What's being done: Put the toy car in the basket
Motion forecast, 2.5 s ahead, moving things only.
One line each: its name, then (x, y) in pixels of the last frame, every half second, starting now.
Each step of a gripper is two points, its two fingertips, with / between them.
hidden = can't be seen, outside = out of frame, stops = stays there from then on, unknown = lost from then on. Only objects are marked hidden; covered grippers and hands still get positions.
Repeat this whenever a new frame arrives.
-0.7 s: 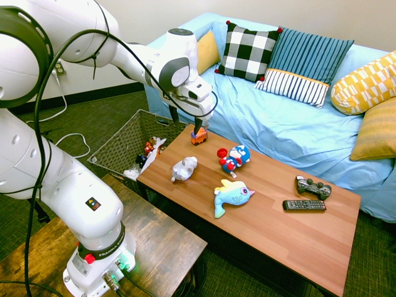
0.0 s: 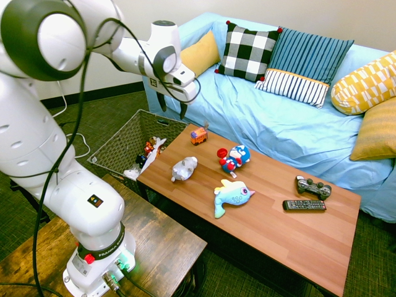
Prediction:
orange toy car: (199, 136) (199, 136) (199, 136) (199, 135) (200, 129) (154, 109)
gripper: (181, 117)/(165, 110) (197, 130)/(184, 122) (205, 140)/(193, 133) (205, 139)/(195, 133) (205, 132)/(199, 128) (162, 104)/(154, 102)

